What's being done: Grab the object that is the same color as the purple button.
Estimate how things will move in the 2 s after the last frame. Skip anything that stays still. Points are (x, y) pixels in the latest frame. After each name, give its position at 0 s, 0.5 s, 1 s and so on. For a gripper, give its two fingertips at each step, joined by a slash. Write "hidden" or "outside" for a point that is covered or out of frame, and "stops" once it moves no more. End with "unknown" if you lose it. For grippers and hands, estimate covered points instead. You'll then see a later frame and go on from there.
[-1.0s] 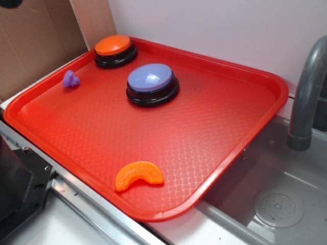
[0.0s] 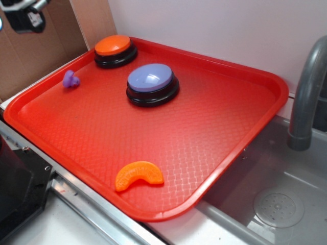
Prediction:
robot's right gripper: outside/(34, 33) (10, 58)/(49, 53) (38, 77)/(72, 70) (52, 90)/(78, 84) (58, 89)/(77, 86)

